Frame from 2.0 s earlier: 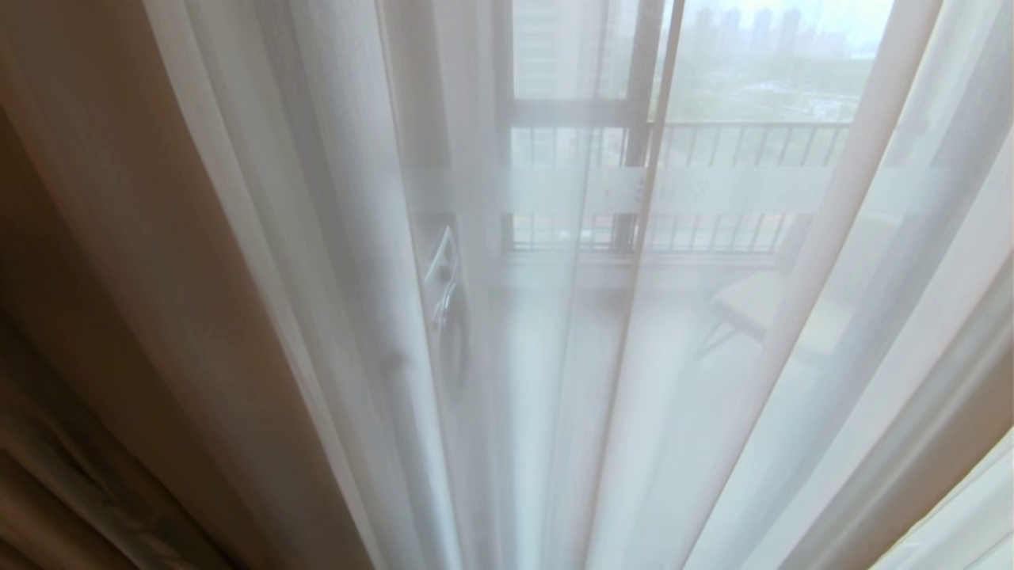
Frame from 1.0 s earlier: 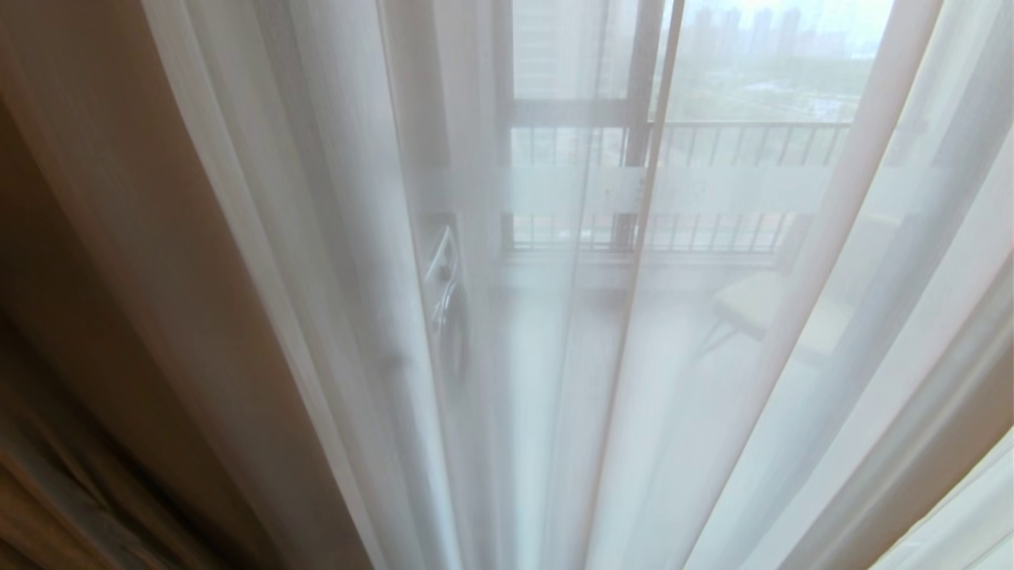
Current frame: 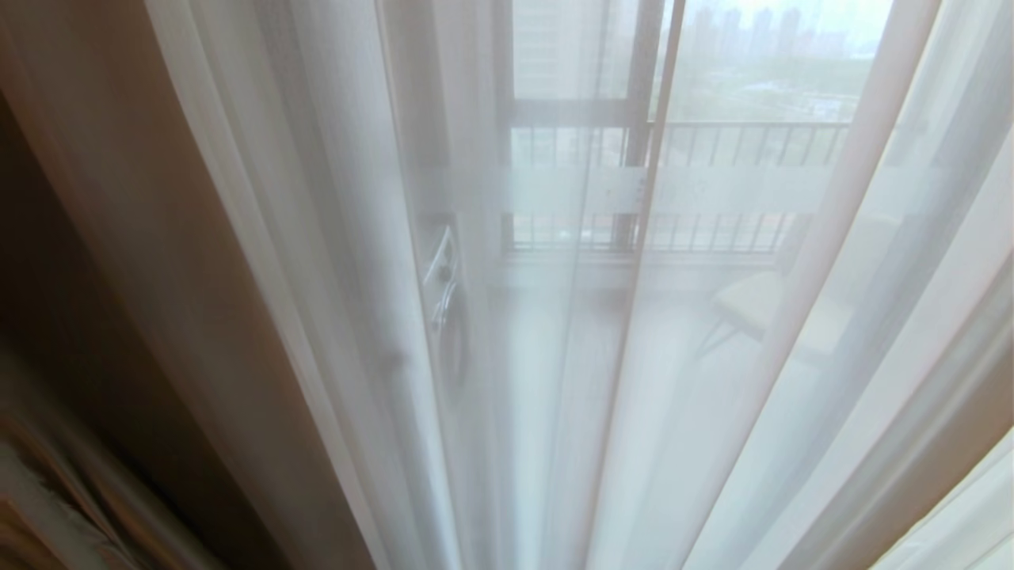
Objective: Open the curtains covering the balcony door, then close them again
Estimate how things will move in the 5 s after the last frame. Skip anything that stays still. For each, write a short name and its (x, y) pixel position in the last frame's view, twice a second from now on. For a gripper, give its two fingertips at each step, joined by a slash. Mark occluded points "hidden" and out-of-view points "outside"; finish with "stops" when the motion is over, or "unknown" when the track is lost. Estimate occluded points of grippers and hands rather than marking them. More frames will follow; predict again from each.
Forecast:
beige blackout curtain: (70, 488) (83, 455) (102, 408) (115, 374) (129, 353) (148, 336) (163, 325) (167, 318) (161, 320) (136, 340) (120, 364)
left gripper: outside outside outside (76, 60)/(83, 72) (127, 45)/(133, 58) (177, 34)/(183, 47) (222, 44)/(228, 58) (262, 71)/(268, 84) (248, 84)/(254, 96) (169, 72)/(175, 85) (103, 68)/(110, 80)

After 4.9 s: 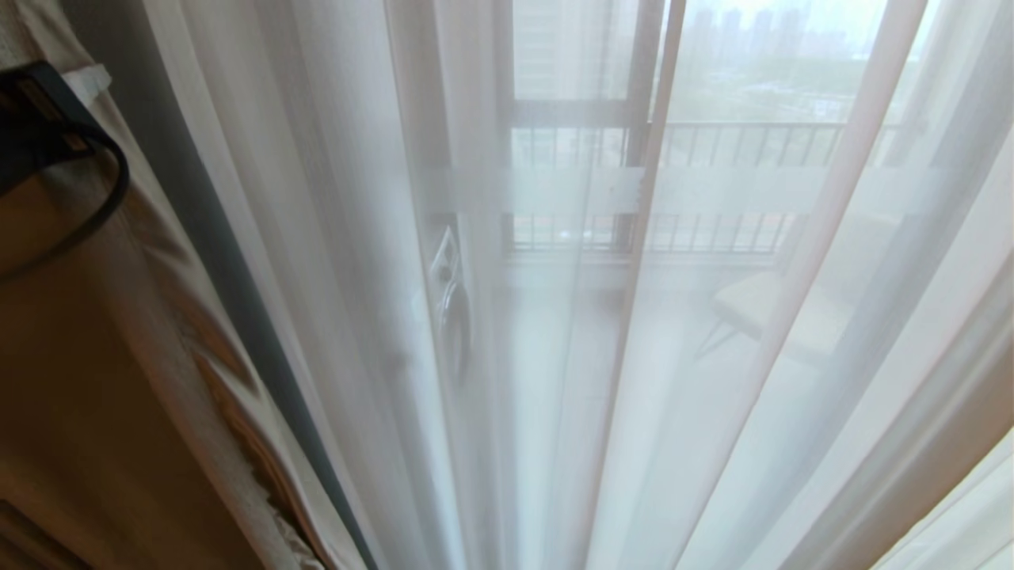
beige blackout curtain: (120, 364) (123, 357) (163, 308) (185, 303) (253, 288) (328, 277) (404, 272) (448, 272) (486, 278) (498, 282) (509, 284)
beige blackout curtain: (947, 483) (947, 483) (947, 483) (947, 483) (947, 483) (947, 483) (950, 486) (961, 503) (979, 528) (996, 550) hidden
left gripper: (103, 68)/(109, 81) (107, 65)/(113, 77) (109, 66)/(115, 79) (74, 87)/(81, 101) outside outside outside outside outside outside outside

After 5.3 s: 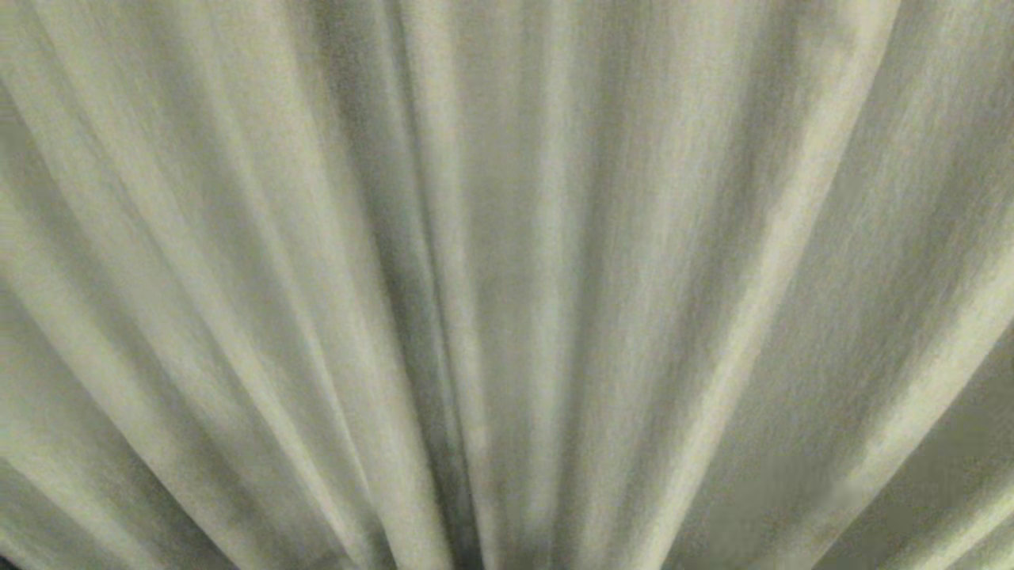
beige blackout curtain: (515, 285) (521, 285) (515, 285) (511, 285) (500, 284) (487, 279) (473, 274) (435, 273) (382, 274) (318, 279) (276, 283)
beige blackout curtain: hidden hidden hidden hidden (980, 536) (961, 498) (942, 460) (914, 397) (879, 318) (823, 296) (783, 287)

